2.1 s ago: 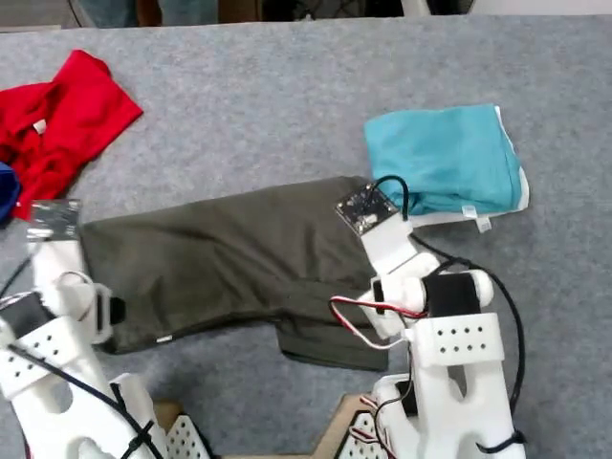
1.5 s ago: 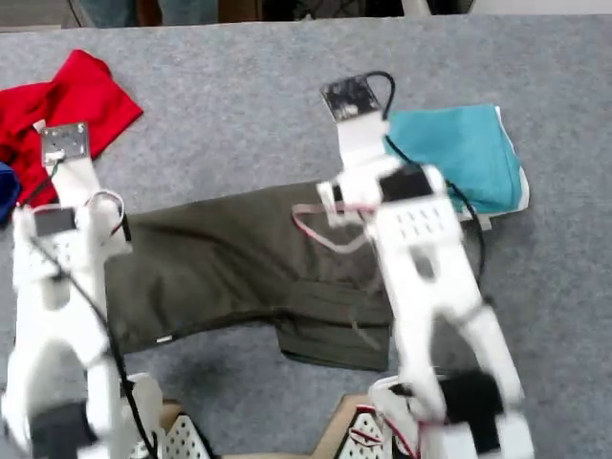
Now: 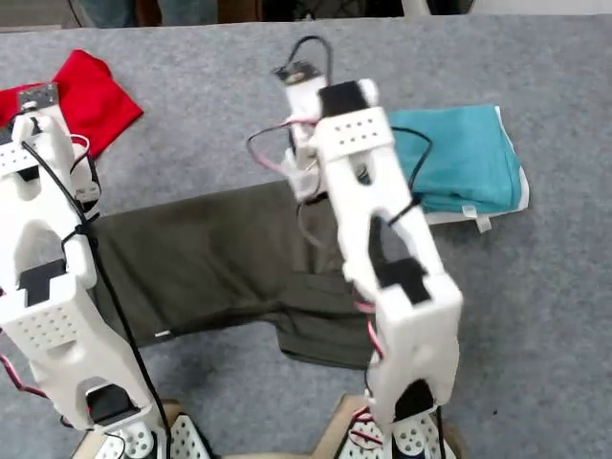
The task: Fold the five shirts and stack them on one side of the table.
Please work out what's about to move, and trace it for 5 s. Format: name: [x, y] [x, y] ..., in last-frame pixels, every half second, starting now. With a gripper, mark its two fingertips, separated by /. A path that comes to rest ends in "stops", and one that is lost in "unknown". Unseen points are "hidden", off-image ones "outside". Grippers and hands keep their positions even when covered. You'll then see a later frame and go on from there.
left gripper: [90, 219]/[97, 216] [116, 233]/[125, 231] [128, 244]/[138, 242] [129, 247]/[139, 245] [129, 247]/[139, 245] [129, 247]/[139, 245] [129, 247]/[139, 245] [126, 243]/[135, 241] [116, 253]/[126, 251] [102, 274]/[112, 271] [81, 232]/[90, 228]
right gripper: [320, 200]/[312, 201] [319, 263]/[310, 266] [317, 317]/[309, 320] [323, 308]/[315, 310] [318, 285]/[310, 288] [308, 350]/[299, 353] [312, 347]/[303, 350] [332, 310]/[324, 313] [346, 257]/[337, 259] [351, 197]/[342, 199] [350, 178]/[341, 180]

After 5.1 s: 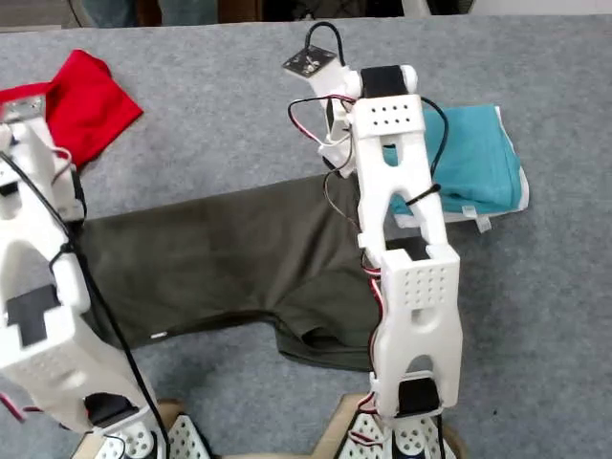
olive green shirt: [239, 265] [239, 265] [232, 261] [226, 258] [219, 254] [219, 254] [219, 254] [217, 252] [212, 247] [207, 241] [204, 240]
left gripper: [76, 220]/[85, 216] [90, 224]/[98, 220] [77, 208]/[85, 205] [65, 193]/[73, 189] [53, 178]/[61, 174] [50, 160]/[62, 153] [52, 157]/[65, 151] [54, 158]/[68, 152] [54, 158]/[69, 152] [54, 158]/[70, 151] [54, 186]/[74, 181]
right gripper: [349, 176]/[340, 178] [349, 176]/[340, 178] [345, 178]/[336, 180] [340, 181]/[332, 182] [336, 184]/[327, 185] [326, 313]/[320, 319] [308, 351]/[303, 361] [295, 342]/[290, 352] [293, 295]/[288, 303] [291, 248]/[285, 254] [302, 241]/[296, 246]

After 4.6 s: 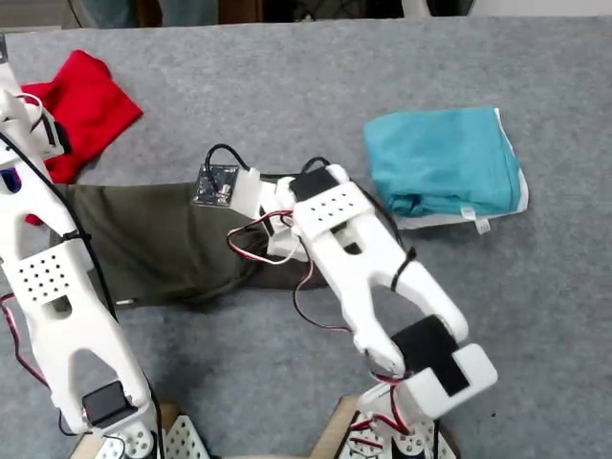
olive green shirt: [206, 240] [204, 240] [203, 239] [202, 239] [201, 238] [207, 237] [227, 236] [248, 234] [265, 233] stops
left gripper: [55, 158]/[70, 151] [54, 193]/[75, 188] [54, 229]/[79, 225] [55, 254]/[83, 251] [53, 250]/[71, 247] [77, 220]/[84, 218] [160, 201]/[168, 200] [248, 207]/[257, 207] [318, 201]/[328, 202] [224, 157]/[237, 157] [85, 164]/[97, 161]
right gripper: [291, 238]/[285, 244] [305, 242]/[298, 247] [319, 245]/[311, 250] [325, 249]/[317, 254] [320, 247]/[312, 251] [337, 219]/[329, 222] [386, 183]/[377, 185] [434, 175]/[425, 175] [472, 168]/[463, 167] [403, 182]/[394, 182] [306, 190]/[297, 192]

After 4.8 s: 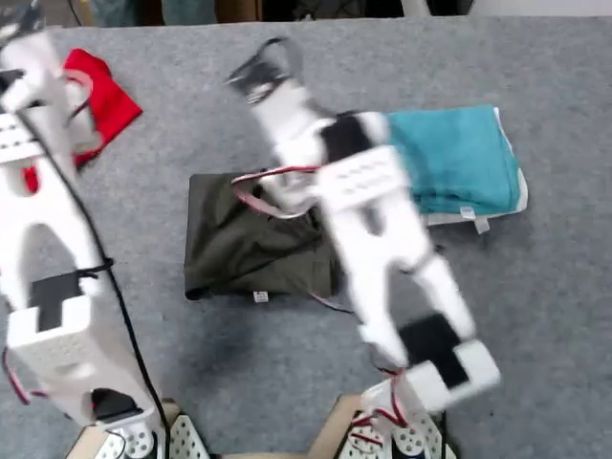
left gripper: [87, 144]/[98, 142] [83, 192]/[94, 189] [79, 240]/[89, 236] [93, 254]/[102, 251] [100, 265]/[110, 261] [100, 265]/[110, 261] [100, 265]/[110, 261] [100, 265]/[110, 261] [133, 236]/[143, 234] [190, 202]/[199, 201] [201, 193]/[210, 192]
right gripper: [299, 202]/[290, 204] [317, 173]/[307, 175] [335, 144]/[325, 145] [261, 198]/[252, 201] [295, 233]/[287, 237] [304, 218]/[295, 221] [311, 226]/[302, 229] [334, 280]/[326, 284] [341, 270]/[332, 273] [333, 276]/[324, 278] [339, 275]/[328, 277]

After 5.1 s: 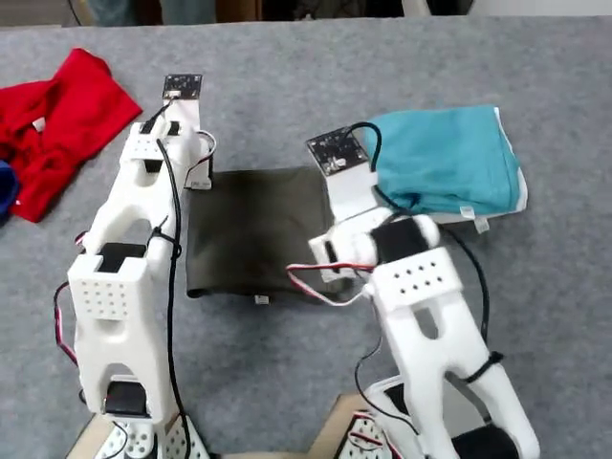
olive green shirt: [263, 233] [263, 233] [263, 233] [273, 225] [350, 151] [446, 144] [457, 151] stops
royal blue shirt: [5, 191] [5, 191] [5, 191] hidden hidden hidden hidden hidden [6, 186] [9, 157] [13, 129]
left gripper: [201, 192]/[210, 191] [131, 186]/[141, 184] [105, 195]/[115, 192] [92, 198]/[101, 195] [92, 198]/[101, 195] [92, 198]/[101, 195] [79, 198]/[90, 194] [27, 198]/[44, 188] outside outside [9, 114]/[16, 108]
right gripper: [340, 273]/[330, 275] [311, 282]/[297, 279] [295, 283]/[285, 281] [315, 251]/[306, 249] [371, 155]/[362, 153] [493, 148]/[484, 145] [507, 153]/[498, 150] [511, 137]/[501, 133] [500, 145]/[491, 141] [496, 144]/[486, 140] [491, 142]/[482, 139]

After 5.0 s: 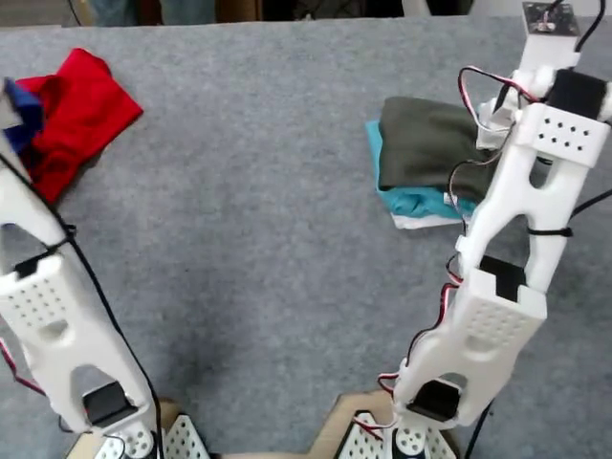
royal blue shirt: [13, 129] [87, 193] [161, 258] [234, 322] [251, 292] [265, 292] [280, 292] [283, 292] [283, 292] [283, 292] [278, 288]
left gripper: [9, 114]/[16, 108] [27, 180]/[39, 173] [45, 246]/[62, 237] [63, 313]/[85, 302] [66, 310]/[98, 306] [89, 302]/[121, 304] [113, 293]/[144, 303] [121, 286]/[149, 292] [124, 282]/[148, 284] stops
right gripper: [491, 142]/[482, 139] [404, 178]/[395, 177] [317, 213]/[309, 215] [230, 249]/[222, 252] [294, 191]/[285, 194] [310, 190]/[299, 191] [326, 188]/[314, 188] [292, 183]/[283, 191] [265, 183]/[259, 194] [265, 187]/[260, 194] [269, 165]/[264, 171]

